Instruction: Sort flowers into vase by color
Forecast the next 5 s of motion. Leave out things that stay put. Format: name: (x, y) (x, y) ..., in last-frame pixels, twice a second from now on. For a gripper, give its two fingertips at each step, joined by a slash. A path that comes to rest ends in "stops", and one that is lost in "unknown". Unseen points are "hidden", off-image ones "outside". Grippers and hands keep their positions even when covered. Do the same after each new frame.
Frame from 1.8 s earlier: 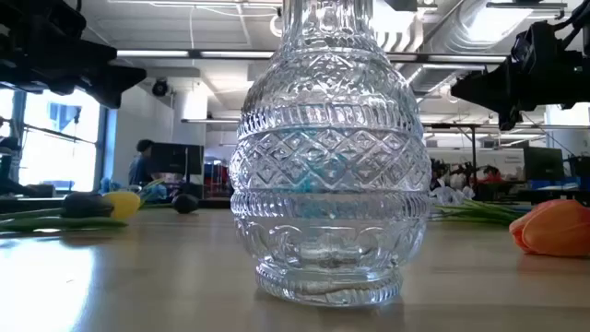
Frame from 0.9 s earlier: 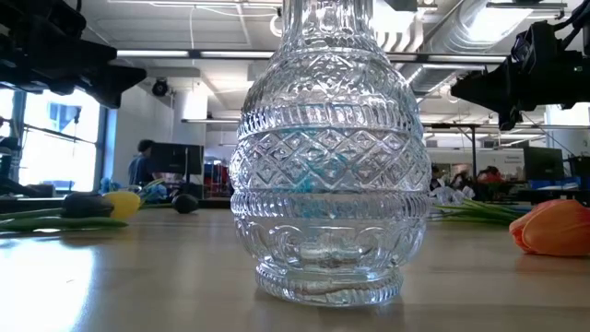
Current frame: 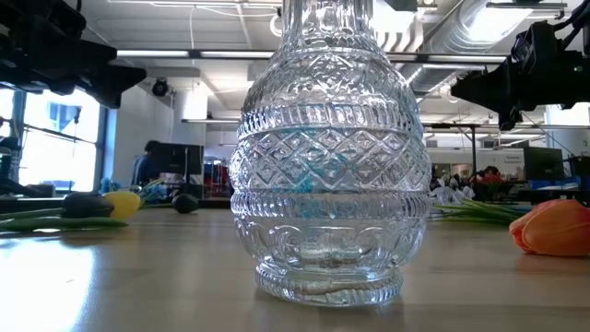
white flower sprig: (475, 207) (475, 207) (475, 207) (475, 207) (475, 207) (469, 196) (449, 139) hidden hidden hidden hidden
robot's left gripper: (146, 74)/(119, 56) (146, 71)/(119, 52) (149, 51)/(124, 31) (149, 53)/(125, 32) (149, 53)/(125, 31) (149, 53)/(125, 31) (150, 53)/(126, 31) (150, 48)/(126, 25) (150, 48)/(126, 25) (152, 52)/(132, 30) (152, 52)/(132, 30)
robot's right gripper: (451, 93)/(451, 93) (451, 91)/(451, 91) (447, 46)/(447, 46) (504, 141)/(511, 150) (548, 222)/(556, 218) (544, 228)/(545, 228) (473, 157)/(473, 157) outside (327, 13)/(327, 13) (317, 47)/(318, 47) (309, 65)/(311, 75)

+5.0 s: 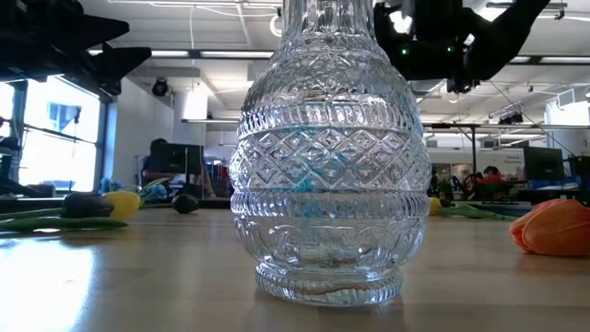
white flower sprig: hidden (304, 28) (302, 41) (301, 48) (299, 54) stops
dark purple tulip: (157, 205) (157, 205) (157, 205) (157, 205) (157, 205) (157, 205) (157, 205) (157, 205) (157, 205) (171, 193) hidden
robot's left gripper: (152, 52)/(132, 30) (152, 53)/(132, 31) (152, 53)/(132, 31) (152, 54)/(132, 31) (158, 85)/(150, 68) (146, 103)/(156, 88) (137, 128)/(153, 117) (119, 174)/(140, 173) (133, 207)/(147, 208) (145, 210)/(145, 210) (215, 97)/(215, 97)
robot's right gripper: (309, 65)/(311, 75) (310, 93)/(314, 104) (359, 109)/(360, 121) (421, 99)/(428, 106) (484, 163)/(504, 165) (435, 174)/(454, 185) (415, 156)/(432, 170) (418, 153)/(430, 167) (422, 151)/(431, 163) stops

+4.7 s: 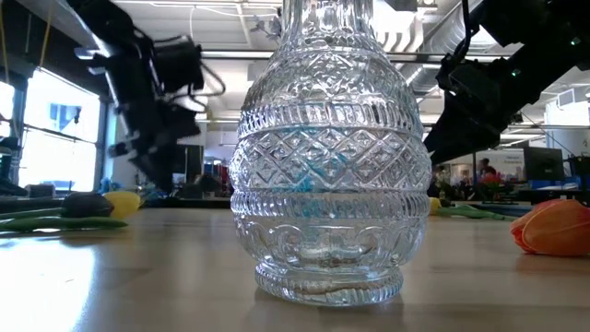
dark purple tulip: (180, 185) hidden hidden hidden hidden hidden (304, 101) stops
clear glass vase: (330, 152) (330, 152) (330, 152) (330, 152) (327, 151) (322, 150) (317, 149) stops
robot's left gripper: (174, 187)/(174, 187) (223, 2)/(223, 2) outside outside outside outside outside outside (242, 61)/(245, 52) (235, 92)/(239, 84) (237, 90)/(240, 82)
robot's right gripper: (421, 152)/(430, 162) (421, 150)/(430, 160) (418, 142)/(427, 152) (418, 141)/(426, 151) (418, 140)/(426, 151) (418, 141)/(426, 151) (418, 141)/(426, 151) (418, 141)/(426, 151) (500, 130)/(486, 154) outside outside

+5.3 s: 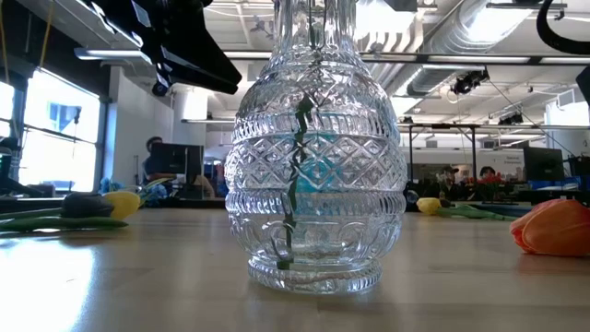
white flower sprig: (299, 55) (299, 55) (299, 55) (299, 55) (299, 55) (299, 55) (299, 55) (299, 54) (300, 52) (305, 48) (352, 77)
orange tulip: (559, 228) (556, 227) (466, 114) (419, 42) hidden hidden hidden hidden hidden hidden hidden
robot's left gripper: (238, 89)/(241, 81) (238, 88)/(242, 80) (236, 83)/(239, 74) (228, 54)/(229, 41) stops
robot's right gripper: outside outside (491, 133)/(490, 133) outside outside (316, 14)/(316, 14) outside (314, 32)/(314, 34) (308, 46)/(310, 61) (318, 65)/(321, 80) (360, 67)/(360, 79)

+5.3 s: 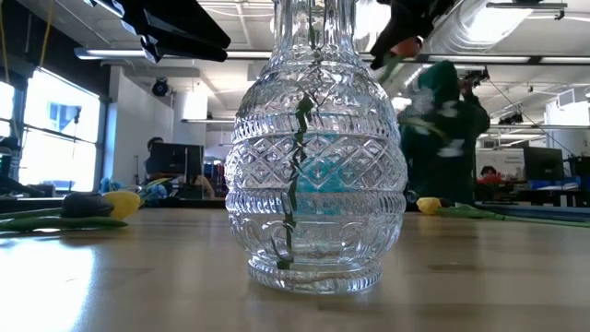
white flower sprig: (417, 125) (458, 197) (464, 197) (466, 196) (466, 196) (464, 197) (463, 198) (456, 198) (444, 198) (429, 196) (415, 193)
orange tulip: (385, 74) (475, 205) (481, 206) (481, 206) (481, 206) (478, 205) (478, 204) (467, 204) (448, 201) (432, 198) (417, 194)
blue glass vase: (328, 178) (349, 196) (352, 198) (352, 198) (351, 198) (348, 198) (347, 198) (346, 198) (344, 198) stops
yellow tulip: (493, 213) (501, 214) (503, 215) (503, 215) (503, 215) (503, 215) (503, 215) (500, 214) (494, 214) (486, 214) (478, 214)
robot's left gripper: (228, 56)/(230, 44) (228, 55)/(231, 44) (228, 57)/(231, 45) (250, 92)/(256, 84) (256, 126)/(262, 121) (261, 144)/(266, 140) (263, 143)/(268, 138) (264, 142)/(269, 137) (279, 162)/(283, 158) (299, 186)/(306, 185) (313, 147)/(318, 140)
robot's right gripper: (372, 53)/(373, 66) (378, 56)/(377, 69) (463, 111)/(456, 119) (448, 171)/(435, 164) (446, 208)/(434, 201) (430, 194)/(422, 189) (443, 198)/(426, 190) (440, 207)/(433, 203) (419, 200)/(418, 199) (406, 196)/(406, 196) (401, 192)/(401, 192)

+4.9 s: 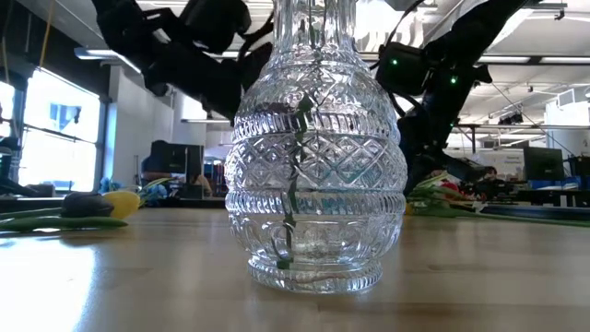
white flower sprig: (417, 194) (409, 188) (389, 160) (367, 132) (365, 122) (390, 146) (391, 171) (382, 177) (378, 166) hidden hidden
orange tulip: (419, 195) (410, 189) (389, 159) hidden hidden (401, 131) (391, 152) (382, 158) (376, 136) (369, 106) hidden
blue glass vase: (341, 197) (340, 196) (337, 190) (318, 187) (291, 189) (223, 194) (216, 196) (238, 194) (275, 183) (299, 168) (308, 167)
robot's left gripper: (311, 146)/(316, 139) (330, 172)/(337, 166) (328, 199)/(336, 197) (324, 191)/(333, 192) (311, 133)/(318, 134) (181, 91)/(166, 71) (136, 194)/(123, 183) (193, 204)/(184, 200) (249, 200)/(244, 199) (303, 166)/(301, 164) (308, 179)/(308, 181)
robot's right gripper: (402, 192)/(402, 192) (397, 190)/(397, 190) (374, 157)/(374, 156) (371, 131)/(370, 131) (372, 120)/(372, 120) (375, 132)/(374, 132) (362, 175)/(362, 175) (350, 170)/(350, 170) (343, 135)/(343, 135) (336, 112)/(336, 112) (323, 97)/(323, 97)

